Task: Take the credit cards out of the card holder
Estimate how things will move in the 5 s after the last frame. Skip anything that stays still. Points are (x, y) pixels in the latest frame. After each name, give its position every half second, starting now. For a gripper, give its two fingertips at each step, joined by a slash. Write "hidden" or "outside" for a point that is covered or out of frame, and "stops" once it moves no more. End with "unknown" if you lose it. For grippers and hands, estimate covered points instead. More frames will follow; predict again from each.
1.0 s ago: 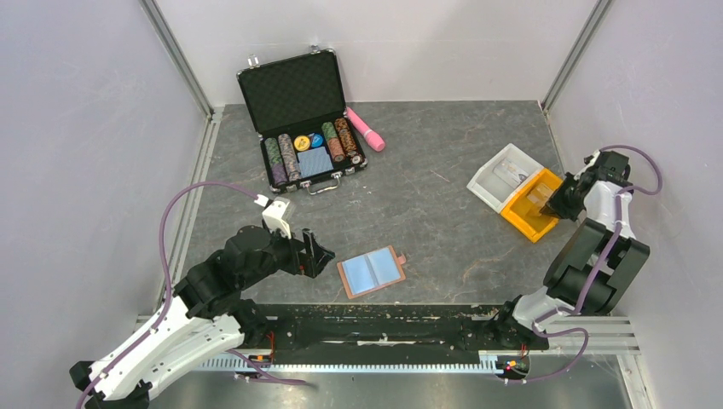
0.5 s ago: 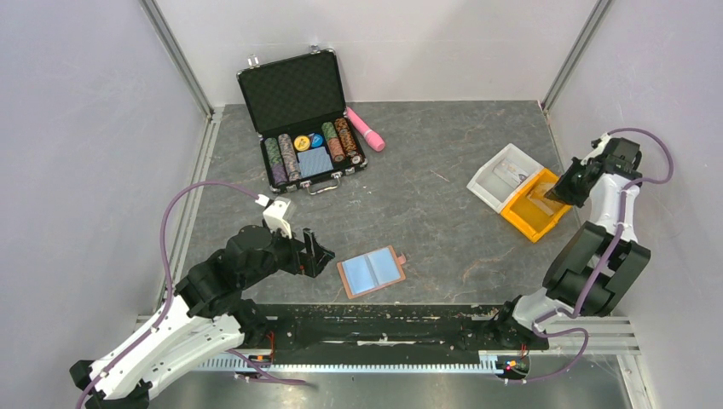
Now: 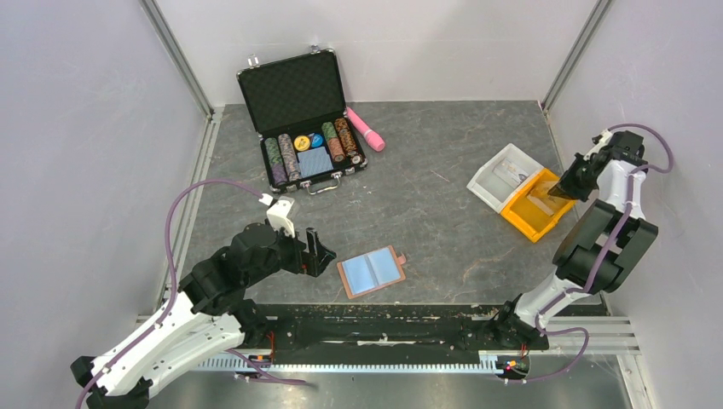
robot's right gripper: (551, 192)/(551, 192) (555, 192)/(555, 192) (560, 194)/(561, 195) (561, 194)/(562, 194) (561, 194)/(561, 194) (562, 195)/(562, 195) (564, 196)/(566, 196) (564, 196)/(566, 197) (547, 181)/(551, 184) (479, 180)/(493, 184) (413, 243)/(437, 235)

